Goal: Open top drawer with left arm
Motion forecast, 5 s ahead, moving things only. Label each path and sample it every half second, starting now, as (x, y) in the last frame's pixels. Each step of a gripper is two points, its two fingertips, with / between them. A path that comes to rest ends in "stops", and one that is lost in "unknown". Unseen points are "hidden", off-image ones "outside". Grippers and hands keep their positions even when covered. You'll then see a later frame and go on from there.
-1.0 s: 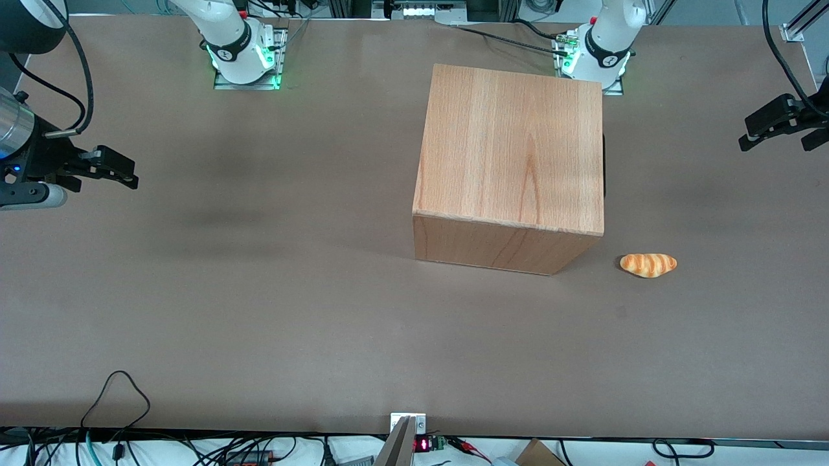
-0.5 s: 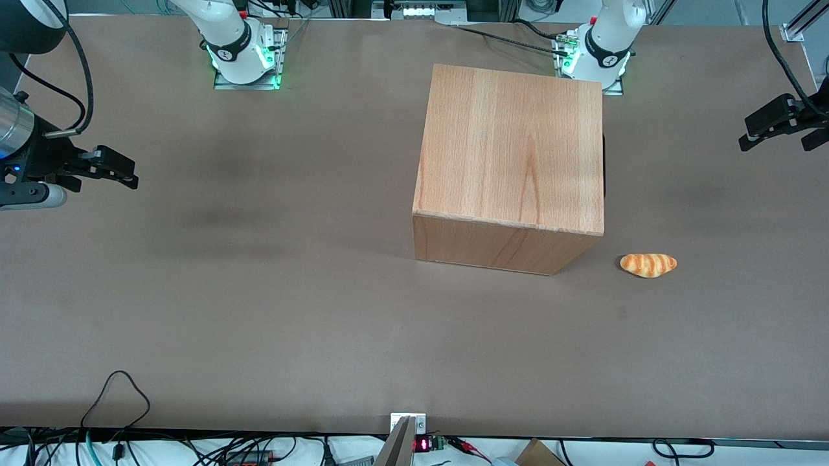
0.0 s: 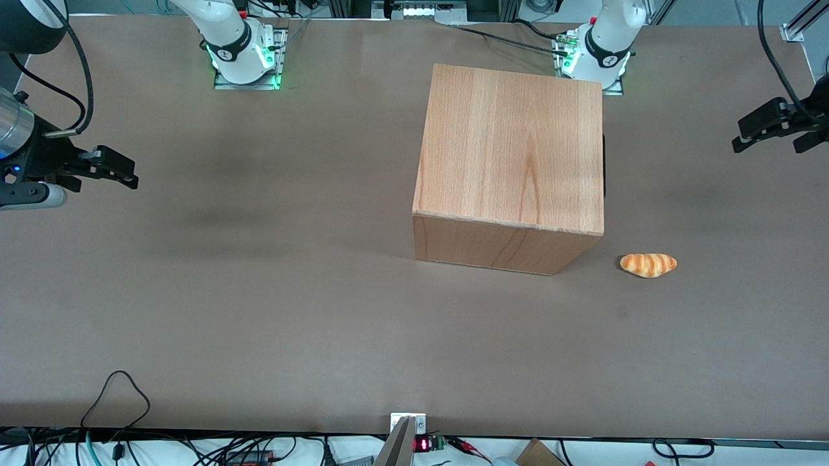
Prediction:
wooden top drawer with black handle: (521, 166) (521, 166) (521, 166) (521, 166) (521, 166) (521, 166) (521, 166) (521, 166) (521, 166) (526, 166) (542, 168)
right gripper: (734, 148)/(795, 148) (700, 163)/(753, 166) (662, 173)/(709, 177) (635, 180)/(674, 183) (615, 181)/(644, 185) (605, 181)/(626, 184) (601, 182)/(616, 185) (601, 184)/(611, 185) (601, 184)/(608, 185) (606, 184)/(612, 185) (621, 186)/(627, 187)

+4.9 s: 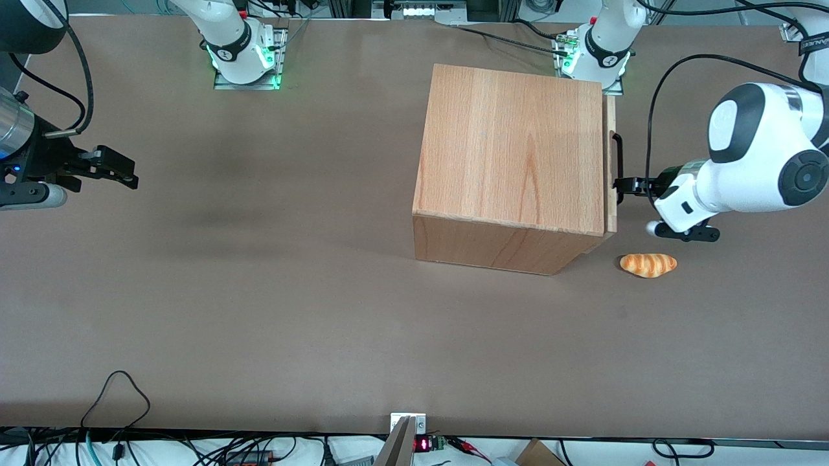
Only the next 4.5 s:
wooden top drawer with black handle: (536, 167) (561, 170) (586, 172) (606, 174) (612, 175) stops
right gripper: (615, 185)/(622, 186) (641, 188)/(647, 189) (668, 190)/(674, 192) (690, 192)/(695, 194) (696, 193)/(702, 194) (706, 197)/(715, 197) (715, 194)/(741, 194) (724, 185)/(769, 188) (722, 166)/(776, 171) (722, 151)/(779, 155)

